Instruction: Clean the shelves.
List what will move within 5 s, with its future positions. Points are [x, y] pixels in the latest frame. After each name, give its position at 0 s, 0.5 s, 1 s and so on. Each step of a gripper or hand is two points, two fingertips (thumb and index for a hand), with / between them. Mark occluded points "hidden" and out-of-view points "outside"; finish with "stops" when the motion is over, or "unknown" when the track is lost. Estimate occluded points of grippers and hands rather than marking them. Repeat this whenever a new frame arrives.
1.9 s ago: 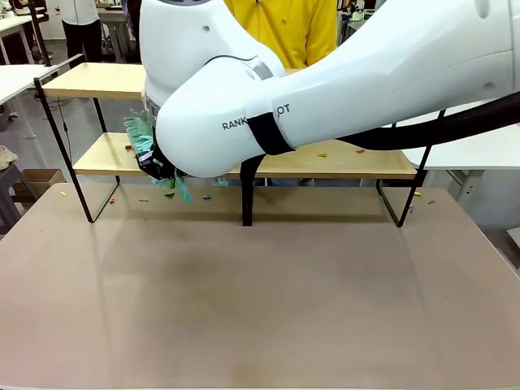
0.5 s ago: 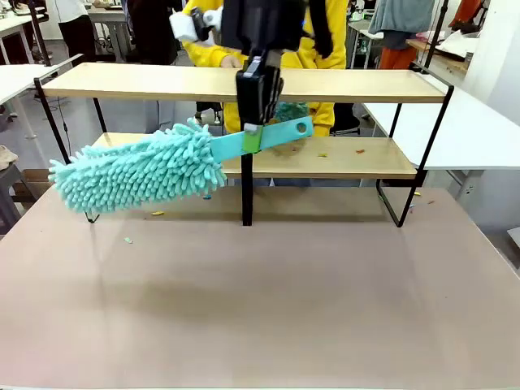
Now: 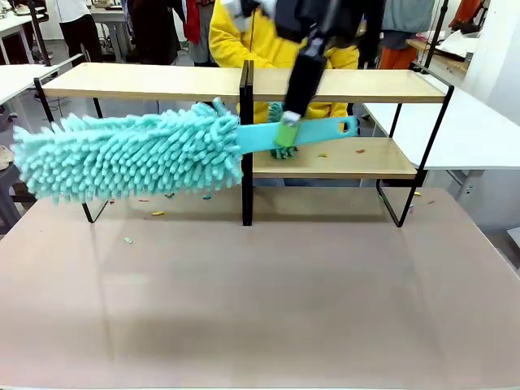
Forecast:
turquoise microfiber duster: [169, 152] [390, 7] [435, 7] [492, 14] hidden hidden hidden hidden [457, 133] [444, 210] [431, 287]
turquoise microfiber duster: [282, 130] [348, 132] [384, 136] [370, 124] [270, 172] hidden hidden [220, 165] [210, 152] [173, 163] [136, 174]
yellow paper scrap: [322, 154] hidden hidden [409, 218] stops
orange-red paper scrap: [360, 151] hidden hidden [402, 214] stops
right gripper: [283, 145]/[288, 138] [476, 10]/[483, 4] [508, 16]/[514, 10] outside outside outside outside outside outside outside outside
hand on the left: outside [327, 104]/[323, 113] [357, 107]/[350, 118] [332, 106]/[327, 111] [245, 139]/[239, 146] [224, 167]/[219, 174] [212, 170]/[206, 176] [205, 129]/[198, 137] [204, 112]/[197, 120] [183, 122]/[174, 128] [162, 132]/[152, 136]
hand on the right: outside outside [337, 136]/[342, 144] [337, 140]/[342, 147] outside [311, 180]/[316, 186] [309, 178]/[315, 185] [305, 167]/[309, 174] [296, 139]/[300, 147] [299, 140]/[303, 148] [303, 141]/[307, 149]

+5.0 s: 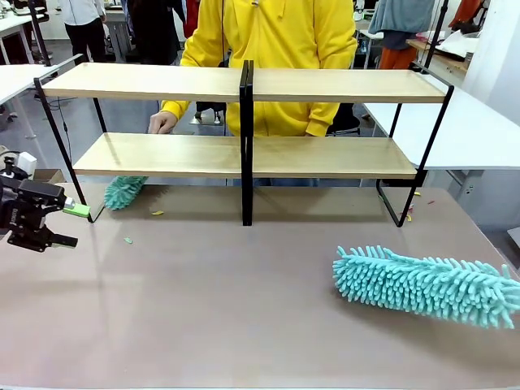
turquoise microfiber duster: [431, 287] [432, 302] [434, 317] [435, 327] stops
turquoise microfiber duster: [136, 174] [161, 174] [186, 173] [165, 174] [134, 174] [166, 172] [193, 171] [206, 171] [220, 171] hidden hidden
dark green paper scrap: hidden hidden hidden hidden hidden [115, 201] [112, 200] [106, 199] [101, 199] stops
blue paper scrap: hidden hidden hidden [101, 200] [87, 197] stops
red paper scrap: hidden hidden hidden [110, 201] hidden hidden hidden hidden [93, 207] stops
yellow paper scrap: [158, 213] [158, 213] [158, 213] [136, 217] [115, 221] stops
hand on the left: [162, 132]/[152, 136] [178, 132]/[168, 136] [192, 132]/[184, 136] [181, 132]/[172, 136] [168, 133]/[157, 138] [186, 134]/[176, 138] [199, 135]/[190, 140] [205, 137]/[196, 142] [211, 139]/[203, 145] [216, 170]/[210, 175] [216, 180]/[210, 185]
hand on the right: [303, 141]/[307, 149] [301, 140]/[305, 149] [299, 140]/[303, 148] [299, 139]/[303, 147] [300, 139]/[305, 147] [300, 139]/[305, 148] [301, 146]/[305, 154] [302, 158]/[307, 165] [303, 169]/[308, 176] [303, 179]/[309, 185] [307, 180]/[313, 186]

